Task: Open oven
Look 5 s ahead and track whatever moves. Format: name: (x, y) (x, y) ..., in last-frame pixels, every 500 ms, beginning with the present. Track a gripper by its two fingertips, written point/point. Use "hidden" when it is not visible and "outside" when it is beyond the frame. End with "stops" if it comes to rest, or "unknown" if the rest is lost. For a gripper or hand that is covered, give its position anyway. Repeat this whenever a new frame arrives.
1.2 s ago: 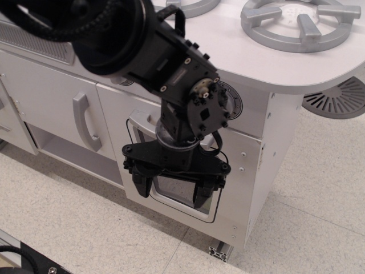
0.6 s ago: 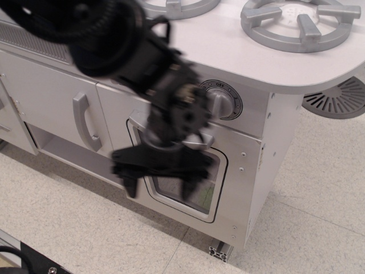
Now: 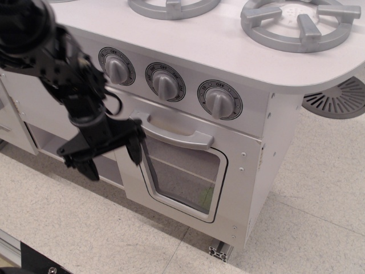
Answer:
white oven door with window and gray handle: (182, 166) (182, 166) (182, 166) (182, 166) (178, 173) (171, 187) (170, 190) (170, 190) (170, 190) (171, 203) (179, 222)
black robot gripper: (96, 180)/(138, 164) (106, 156)/(141, 132) (119, 153)/(150, 125) (133, 156)/(161, 126) (121, 166)/(153, 138) (94, 180)/(134, 158) (85, 155)/(129, 138) (89, 127)/(132, 115) (83, 136)/(125, 129) (93, 169)/(139, 158) (114, 204)/(160, 184)

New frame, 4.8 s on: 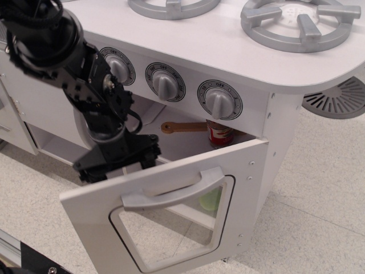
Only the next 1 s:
white oven door with window and gray handle: (172, 216) (189, 231) (208, 237)
black robot gripper: (103, 195)/(151, 179) (132, 218)/(174, 192) (140, 224)/(183, 199)

